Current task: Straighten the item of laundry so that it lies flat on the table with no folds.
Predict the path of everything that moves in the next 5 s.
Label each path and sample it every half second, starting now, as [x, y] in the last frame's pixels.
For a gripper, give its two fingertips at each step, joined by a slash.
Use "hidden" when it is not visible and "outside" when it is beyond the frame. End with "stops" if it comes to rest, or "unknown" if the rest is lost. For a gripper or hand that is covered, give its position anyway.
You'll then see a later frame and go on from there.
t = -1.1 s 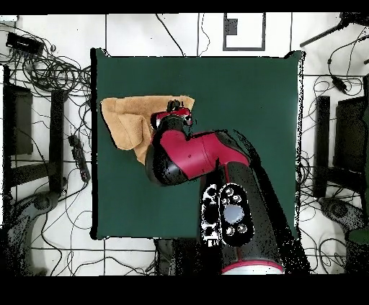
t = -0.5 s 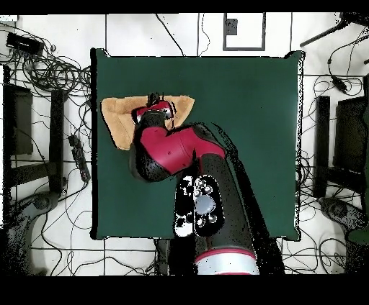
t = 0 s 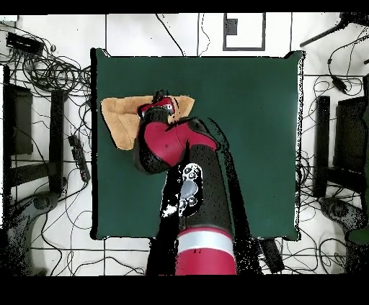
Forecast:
gripper: [160, 91]/[160, 91] [176, 95]/[176, 95] [190, 93]/[190, 93] [196, 90]/[196, 90] [196, 86]/[196, 86] [193, 89]/[193, 89] [190, 90]/[190, 90] [188, 93]/[188, 93] [186, 103]/[186, 103] [182, 105]/[182, 105] [181, 101]/[181, 101]

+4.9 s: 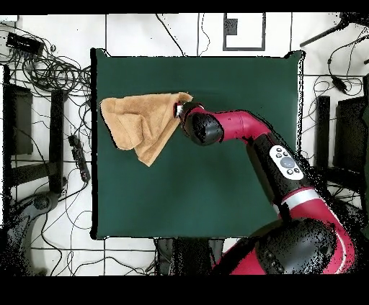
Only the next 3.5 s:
tan towel: [144, 121] [144, 120] [144, 120] [144, 120] [146, 119] [163, 114] [180, 110] [193, 107]
gripper: [182, 102]/[182, 102] [180, 98]/[180, 98] [180, 101]/[180, 101] [182, 101]/[182, 101] [185, 100]/[185, 100] [206, 100]/[206, 100] [224, 95]/[224, 95] [236, 95]/[236, 95]

